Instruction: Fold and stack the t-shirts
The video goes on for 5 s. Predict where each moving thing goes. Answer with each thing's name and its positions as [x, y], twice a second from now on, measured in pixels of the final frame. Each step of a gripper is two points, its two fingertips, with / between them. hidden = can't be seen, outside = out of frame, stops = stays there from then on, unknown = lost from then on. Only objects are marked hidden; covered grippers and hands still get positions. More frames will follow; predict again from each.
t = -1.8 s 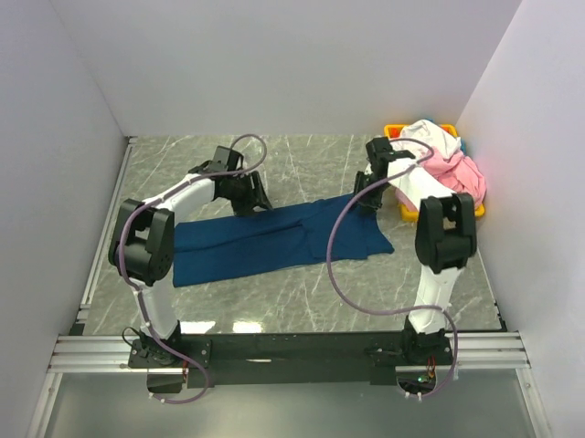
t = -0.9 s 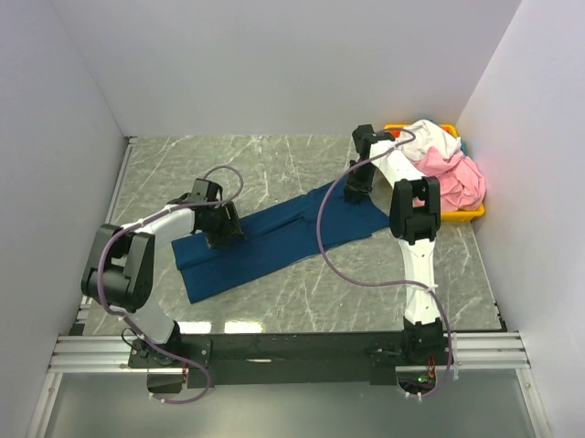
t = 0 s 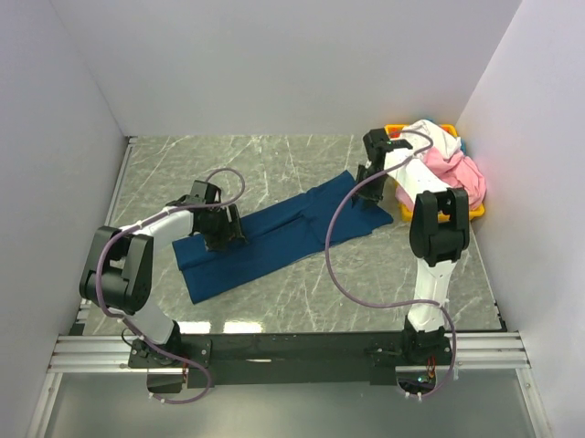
navy blue printed t-shirt: [282, 237] [281, 239] [280, 245] [279, 250] [279, 250] [279, 249] [279, 242] [279, 244] [282, 248] [289, 247] [298, 246]
robot's left gripper: [229, 249]/[248, 242] [232, 254]/[250, 246] [251, 274]/[270, 267] [245, 276]/[265, 269] [233, 289]/[255, 282] [236, 291]/[258, 283] [242, 282]/[264, 274] [235, 293]/[257, 283] [246, 303]/[267, 293] [267, 307]/[290, 299] [284, 303]/[309, 300]
robot's right gripper: [354, 207]/[361, 209] [353, 217]/[359, 219] [341, 203]/[347, 204] [334, 198]/[339, 199] [325, 210]/[331, 211] [321, 222]/[326, 223] [319, 206]/[324, 207] [319, 205]/[324, 206] [317, 202]/[322, 204] [322, 196]/[328, 198] [328, 191]/[334, 193]

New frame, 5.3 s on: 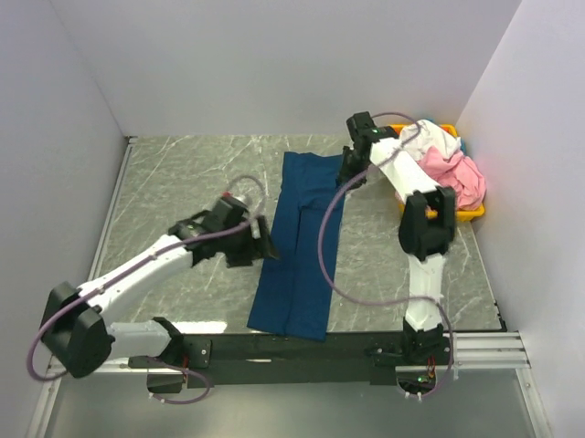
navy blue printed t-shirt: [303, 245] [303, 245] [303, 245] [303, 245] [303, 245] [303, 245] [303, 243] [306, 230] [308, 219] [309, 212] [309, 209]
robot's left gripper: [253, 264]/[278, 257] [243, 293]/[262, 289] [243, 309]/[262, 305] [245, 313]/[264, 310] [249, 318]/[260, 317] [248, 325]/[256, 324] [254, 323]/[254, 323] [264, 288]/[264, 288] [272, 243]/[272, 243] [279, 212]/[279, 212] [281, 205]/[284, 205]
robot's right gripper: [337, 188]/[343, 190] [331, 293]/[339, 294] [316, 322]/[325, 323] [317, 339]/[326, 340] [321, 341]/[321, 341] [321, 341]/[321, 341] [322, 335]/[322, 335] [327, 303]/[327, 303] [332, 257]/[332, 257] [336, 231]/[336, 231] [340, 225]/[340, 225]

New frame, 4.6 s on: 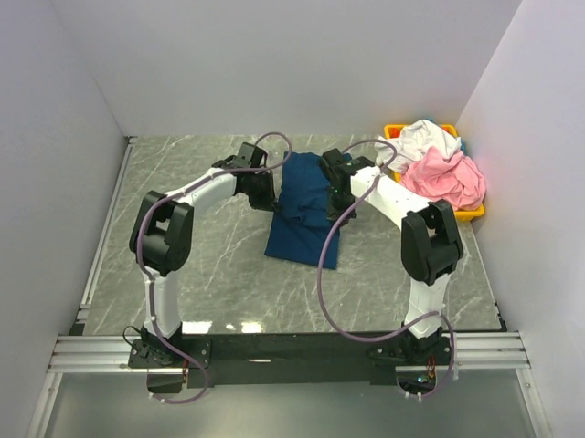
robot's left gripper: [279, 210]/[279, 210] [277, 205]/[288, 202] [265, 218]/[280, 214] [261, 242]/[275, 238] [269, 250]/[276, 248] [265, 253]/[273, 251] [264, 249]/[274, 247] stops
robot's right gripper: [337, 227]/[337, 227] [336, 221]/[346, 222] [325, 216]/[337, 217] [308, 229]/[318, 230] [304, 218]/[314, 219] [308, 196]/[318, 198] [330, 224]/[342, 226] [329, 252]/[340, 255] [329, 253]/[339, 257] [332, 255]/[342, 259] [337, 257]/[337, 257]

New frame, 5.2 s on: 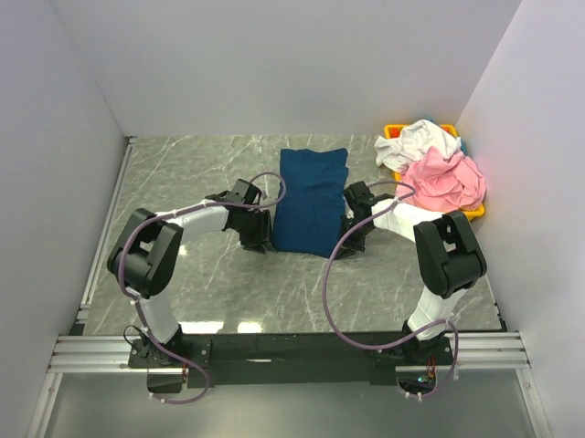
navy blue printed t-shirt: [311, 202] [311, 202] [311, 202] [308, 206] [306, 218] [305, 222] [305, 222] [306, 217] [307, 209] [305, 205] [300, 204]
robot's left gripper: [265, 251]/[276, 249] [270, 249]/[276, 247] [274, 248]/[274, 248] [270, 248]/[270, 248] [262, 253]/[262, 253] [260, 245]/[260, 245] [269, 210]/[269, 210] [271, 192]/[271, 192] [272, 186]/[272, 186] [268, 185]/[268, 185] [252, 196]/[265, 187]
robot's right gripper: [336, 257]/[336, 257] [336, 257]/[336, 257] [337, 257]/[337, 257] [342, 256]/[342, 256] [341, 267]/[341, 267] [344, 259]/[344, 259] [347, 223]/[347, 223] [345, 194]/[345, 194] [342, 186]/[342, 186] [337, 180]/[337, 180] [331, 182]/[346, 185]

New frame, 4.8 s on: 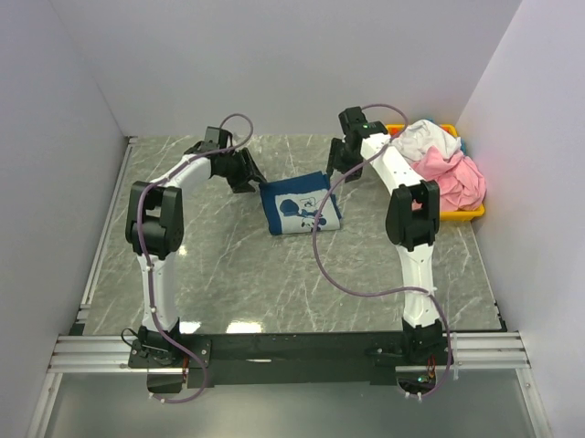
navy blue printed t-shirt: [300, 204] [300, 204] [300, 204] [300, 205] [300, 205] [299, 205] [297, 204] [268, 197] [218, 185] [172, 174] [162, 172]
robot's left gripper: [256, 190]/[267, 182] [254, 207]/[267, 197] [257, 218]/[269, 207] [261, 219]/[273, 208] [264, 218]/[275, 208] [269, 216]/[277, 209] [273, 214]/[273, 214] [233, 196]/[233, 196] [178, 189]/[178, 189] [141, 172]/[141, 172] [134, 170]/[135, 170]
robot's right gripper: [330, 178]/[345, 181] [313, 192]/[328, 194] [290, 221]/[303, 222] [291, 228]/[303, 229] [291, 228]/[303, 229] [292, 228]/[303, 229] [291, 227]/[304, 229] [307, 215]/[323, 216] [313, 218]/[330, 219] stops

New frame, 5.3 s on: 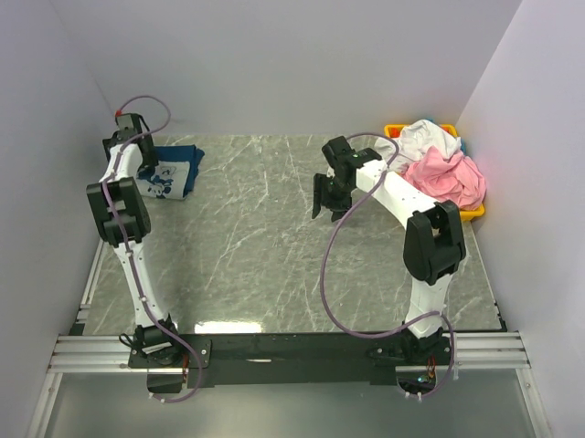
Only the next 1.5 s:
robot's left gripper: [119, 171]/[147, 166] [136, 140]/[165, 132] [217, 202]/[246, 198] [212, 200]/[241, 193]
robot's right gripper: [314, 217]/[331, 220] [323, 207]/[341, 210] [346, 205]/[364, 209] [358, 209]/[376, 214]

